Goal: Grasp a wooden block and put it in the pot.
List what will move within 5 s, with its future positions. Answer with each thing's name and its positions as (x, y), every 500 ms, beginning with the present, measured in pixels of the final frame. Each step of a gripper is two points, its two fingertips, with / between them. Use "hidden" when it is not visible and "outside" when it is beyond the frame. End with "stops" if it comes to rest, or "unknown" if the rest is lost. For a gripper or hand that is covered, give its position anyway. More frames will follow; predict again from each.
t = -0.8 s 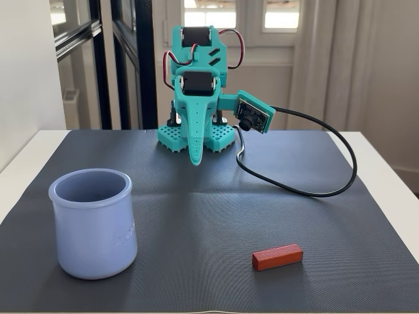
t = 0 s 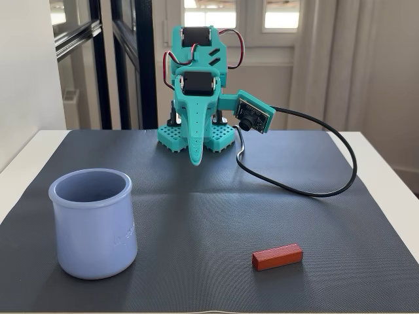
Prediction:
red wooden block: (278, 258) (278, 258) (278, 258) (278, 258) (278, 258) (278, 258) (278, 258) (277, 257) (258, 218) (217, 174) (123, 159)
gripper: (196, 163)/(196, 163) (203, 162)/(203, 162) (260, 157)/(260, 157) (294, 192)/(294, 192) (299, 220)/(299, 220) (287, 241)/(287, 241) (279, 241)/(286, 247) (281, 260)/(288, 267) (279, 257)/(282, 260) (221, 169)/(222, 169) (121, 163)/(117, 164)

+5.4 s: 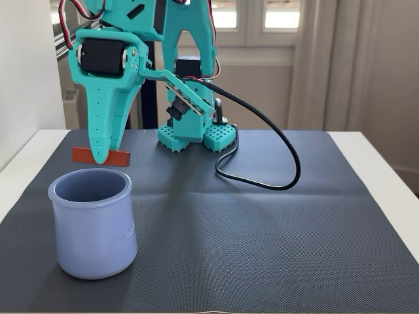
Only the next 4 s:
gripper: (109, 163)/(105, 163) (99, 161)/(98, 161) (136, 114)/(136, 114) (195, 126)/(195, 125) (195, 166)/(195, 166) (192, 163)/(192, 163) stops

